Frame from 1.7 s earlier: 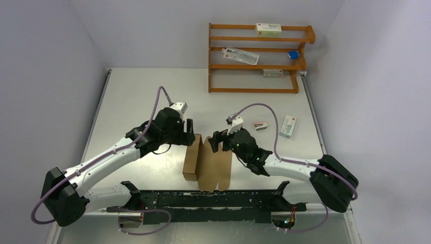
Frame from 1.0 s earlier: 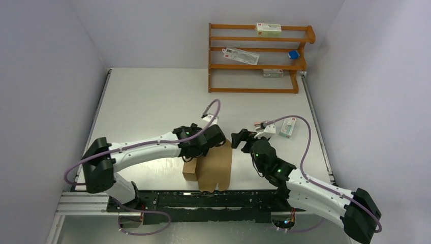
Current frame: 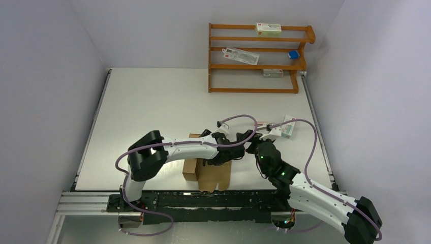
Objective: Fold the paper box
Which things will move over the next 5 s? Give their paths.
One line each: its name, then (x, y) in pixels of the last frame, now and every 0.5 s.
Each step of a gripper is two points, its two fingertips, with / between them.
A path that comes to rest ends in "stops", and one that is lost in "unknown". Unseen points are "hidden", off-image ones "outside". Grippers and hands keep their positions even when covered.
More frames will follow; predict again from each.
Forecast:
brown cardboard box: (207, 162) (202, 161) (193, 154) (186, 152) (191, 152) (193, 152) (193, 152) (193, 152) (193, 152) (194, 152) (202, 151)
robot's left gripper: (192, 143)/(197, 146) (190, 141)/(192, 142) (176, 141)/(177, 141) (174, 149)/(174, 149) (180, 148)/(181, 147) (176, 146)/(184, 143) (155, 127)/(175, 124) (140, 125)/(161, 125) stops
robot's right gripper: (238, 133)/(255, 136) (239, 133)/(256, 135) (237, 128)/(255, 129) (233, 133)/(251, 132) (226, 132)/(245, 129) (217, 131)/(236, 127) (201, 138)/(219, 131) (194, 141)/(209, 134) (194, 136)/(210, 129) (198, 138)/(203, 135) (203, 132)/(203, 132)

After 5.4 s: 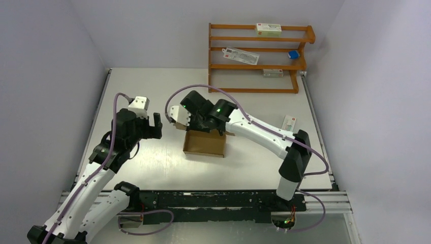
robot's left gripper: (141, 121)/(161, 124) (150, 122)/(169, 127) (157, 124)/(174, 132) (161, 121)/(176, 130) (168, 122)/(180, 131) (169, 125)/(180, 132) (171, 128)/(179, 133) (175, 131)/(178, 134) (179, 133)/(181, 134) stops
robot's right gripper: (202, 124)/(202, 124) (201, 124)/(201, 122) (204, 125)/(206, 111) (224, 124)/(232, 110) (223, 127)/(231, 115) (223, 127)/(228, 118) (222, 126)/(224, 122) (223, 125)/(223, 124) (222, 126)/(222, 125) stops

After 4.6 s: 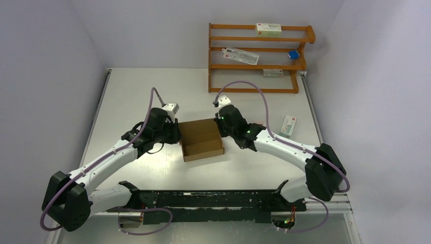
brown cardboard box: (201, 140) (203, 140) (202, 144) (199, 149) (199, 156) (196, 157) (194, 155) (197, 148) (189, 144) (193, 148) (194, 148)
robot's left gripper: (181, 136)/(183, 136) (182, 134)/(184, 134) (184, 140)/(186, 140) (182, 142)/(186, 142) (180, 150)/(185, 150) (180, 153)/(185, 152) (178, 154)/(183, 154) (181, 151)/(185, 151) (185, 150)/(189, 151) (166, 135)/(179, 136) (156, 140)/(172, 141)
robot's right gripper: (219, 126)/(219, 126) (219, 128)/(220, 128) (221, 133)/(221, 133) (215, 142)/(222, 141) (211, 146)/(221, 145) (208, 149)/(219, 148) (206, 146)/(214, 146) (210, 134)/(216, 134) (208, 136)/(214, 136) (211, 137)/(219, 136) (212, 137)/(220, 134)

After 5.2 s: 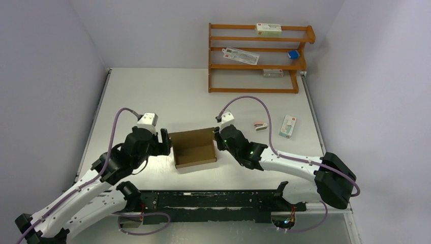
brown cardboard box: (194, 148) (196, 145) (195, 142) (196, 139) (196, 139) (196, 139) (196, 141) (198, 146) (201, 151) (202, 154) (204, 150)
robot's left gripper: (155, 140)/(172, 141) (163, 141)/(177, 143) (168, 140)/(176, 142) (159, 132)/(170, 135) (167, 129)/(173, 132) (175, 130)/(176, 131) (176, 135)/(177, 135) (181, 142)/(182, 142) (182, 147)/(182, 147) (183, 148)/(183, 148) (183, 142)/(184, 142)
robot's right gripper: (215, 136)/(219, 134) (217, 134)/(219, 133) (218, 134)/(219, 133) (219, 134)/(220, 133) (218, 134)/(219, 133) (217, 133)/(218, 132) (215, 130)/(215, 130) (218, 137)/(218, 137) (217, 146)/(221, 146) (211, 147)/(224, 145) (210, 148)/(228, 143)

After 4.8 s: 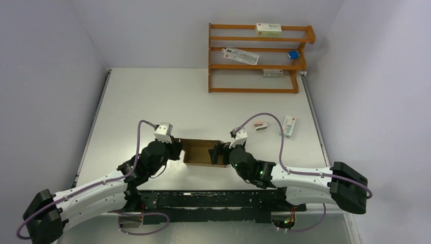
brown cardboard box: (204, 152) (205, 146) stops
robot's left gripper: (183, 143)/(183, 143) (184, 139)/(184, 139) (183, 137)/(183, 137) (185, 136)/(185, 136) (186, 135)/(186, 136) (188, 135)/(188, 135) (189, 139)/(191, 139) (188, 145)/(190, 145) (188, 146)/(191, 146) (182, 146)/(191, 147) (169, 145)/(184, 147)
robot's right gripper: (209, 149)/(227, 145) (214, 148)/(232, 143) (216, 145)/(232, 139) (222, 135)/(235, 128) (221, 135)/(225, 133) (222, 135)/(225, 133) (222, 139)/(225, 138) (218, 143)/(231, 138) (223, 145)/(238, 140) (218, 133)/(235, 131) (220, 145)/(238, 142)

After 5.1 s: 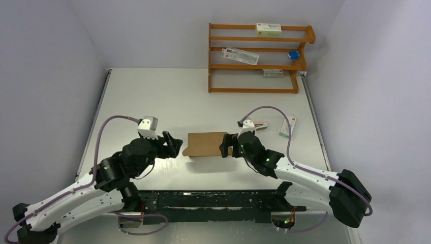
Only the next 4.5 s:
robot's left gripper: (168, 139)/(183, 141) (177, 137)/(191, 139) (183, 149)/(192, 150) (182, 148)/(191, 149) (170, 141)/(185, 141) (157, 121)/(176, 123) (144, 122)/(164, 123) stops
robot's right gripper: (220, 146)/(238, 143) (220, 143)/(237, 141) (222, 149)/(235, 147) (222, 150)/(231, 148) (219, 149)/(233, 142) (208, 166)/(219, 149) (214, 165)/(219, 151) (216, 155)/(216, 153) (209, 153)/(209, 153) (209, 162)/(210, 157)

